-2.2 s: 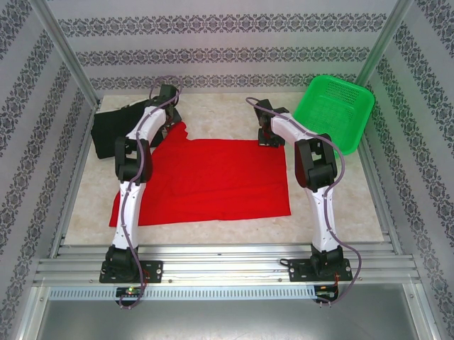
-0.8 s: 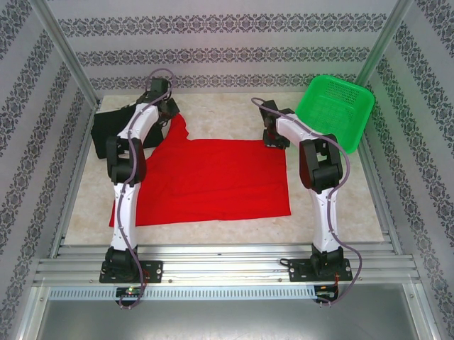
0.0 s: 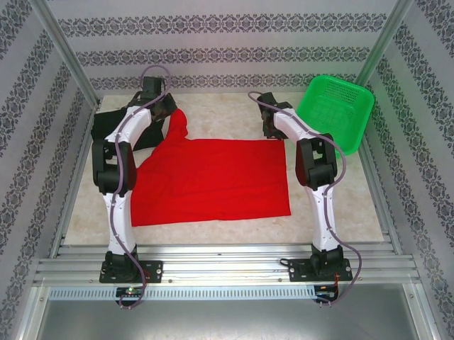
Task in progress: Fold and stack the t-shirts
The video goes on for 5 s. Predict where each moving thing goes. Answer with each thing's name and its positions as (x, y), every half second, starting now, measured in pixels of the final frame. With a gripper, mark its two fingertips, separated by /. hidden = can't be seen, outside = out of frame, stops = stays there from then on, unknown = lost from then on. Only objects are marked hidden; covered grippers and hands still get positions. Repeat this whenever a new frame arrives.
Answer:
robot's left gripper: (170, 108)/(170, 108) (167, 105)/(167, 105) (164, 101)/(165, 101) (153, 100)/(153, 100) (149, 104)/(149, 104) (142, 100)/(142, 100) (144, 112)/(144, 112) (143, 115)/(143, 115) stops
robot's right gripper: (277, 135)/(284, 135) (280, 141)/(286, 140) (280, 143)/(284, 142) (278, 143)/(286, 142) (277, 144)/(283, 144) (279, 147)/(279, 147) (279, 145)/(280, 145) (279, 141)/(287, 142) stops

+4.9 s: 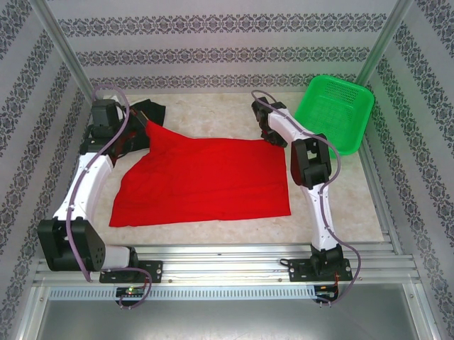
red t-shirt: (201, 179) (201, 180) (201, 181) (201, 182) (201, 184) (200, 187) stops
robot's left gripper: (143, 117)/(143, 117) (141, 121)/(141, 121) (139, 122)/(139, 122) (140, 127)/(140, 127) (142, 128)/(142, 128) (136, 132)/(136, 132) (139, 136)/(139, 136) (141, 136)/(141, 136) stops
robot's right gripper: (277, 141)/(284, 144) (276, 145)/(279, 146) (285, 154)/(288, 155) (281, 150)/(290, 153) (274, 176)/(283, 182) (272, 191)/(281, 197) (282, 163)/(292, 171) (276, 149)/(285, 155) (280, 145)/(289, 150) (283, 147)/(289, 149) (286, 149)/(286, 149)

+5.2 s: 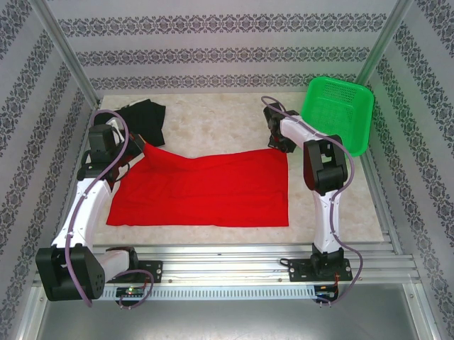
robot's left gripper: (141, 140)/(141, 140) (140, 136)/(140, 136) (139, 137)/(139, 136) (139, 139)/(139, 139) (138, 138)/(138, 138) (135, 135)/(135, 134) (135, 134)/(135, 134) (129, 130)/(129, 130) (124, 155)/(125, 155) (117, 178)/(117, 178) (115, 197)/(115, 197)
robot's right gripper: (287, 149)/(287, 149) (282, 147)/(287, 152) (281, 144)/(286, 152) (281, 148)/(286, 158) (283, 152)/(286, 157) (284, 154)/(284, 154) (283, 141)/(283, 141) (284, 144)/(284, 144) (284, 161)/(284, 161) (285, 170)/(286, 170) (284, 177)/(284, 177)

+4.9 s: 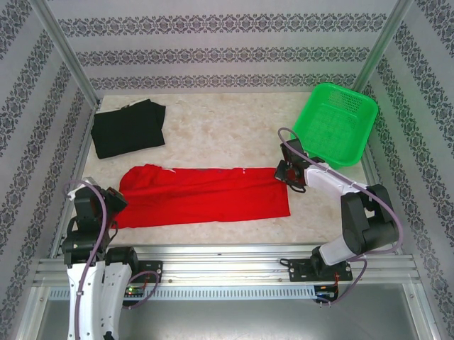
red t-shirt: (199, 196) (198, 198) (198, 198) (196, 198) (196, 198) (196, 198) (196, 198) (186, 189) (182, 184) (183, 185) (190, 188)
robot's left gripper: (115, 193)/(116, 193) (110, 209)/(110, 208) (113, 213)/(113, 212) (107, 209)/(117, 194) (126, 180)/(133, 172) (133, 175)/(139, 168) (141, 174)/(144, 171) (132, 156)/(132, 155) stops
robot's right gripper: (284, 176)/(284, 176) (283, 179)/(284, 179) (283, 184)/(284, 184) (276, 182)/(289, 188) (267, 179)/(287, 185) (263, 181)/(283, 187) (260, 182)/(281, 187) (266, 184)/(288, 190) (259, 184)/(272, 190) (265, 206)/(267, 207) (283, 211)/(283, 211)

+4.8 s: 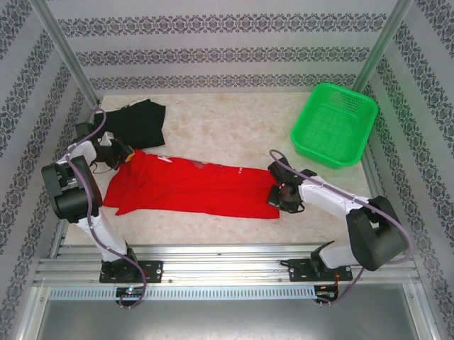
red t-shirt: (187, 187) (194, 191) (203, 190) stops
robot's left gripper: (133, 154)/(133, 154) (138, 157)/(138, 156) (141, 143)/(143, 136) (134, 155)/(144, 146) (150, 171)/(159, 166) (144, 159)/(154, 155) (150, 167)/(157, 165) (144, 161)/(153, 159) (153, 168)/(156, 167) (151, 145)/(152, 145) (149, 151)/(157, 149)
robot's right gripper: (277, 206)/(277, 206) (291, 212)/(291, 212) (296, 216)/(298, 217) (282, 202)/(304, 209) (274, 207)/(295, 213) (272, 211)/(292, 217) (272, 214)/(292, 220) (272, 215)/(292, 221) (274, 215)/(294, 221) (282, 217)/(299, 221) (284, 217)/(302, 221)

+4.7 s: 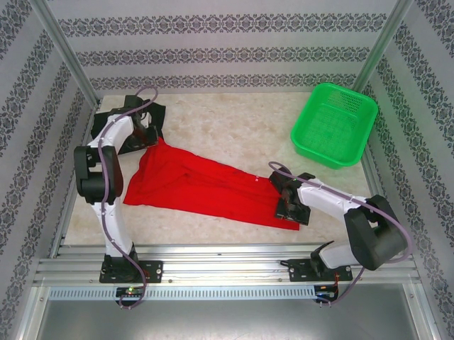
robot's left gripper: (152, 145)/(154, 144) (146, 145)/(157, 143) (151, 152)/(165, 149) (154, 186)/(168, 181) (150, 191)/(163, 186) (145, 190)/(157, 185) (145, 190)/(156, 184) (142, 186)/(154, 179) (148, 169)/(161, 163) (162, 164)/(175, 160) (164, 172)/(177, 170)
robot's right gripper: (283, 217)/(300, 221) (285, 215)/(305, 220) (289, 188)/(307, 196) (286, 186)/(298, 191) (293, 193)/(293, 193) (298, 196)/(299, 196) (293, 207)/(294, 207) (287, 214)/(295, 216) (281, 196)/(297, 199) (273, 199)/(283, 201) (281, 207)/(293, 210)

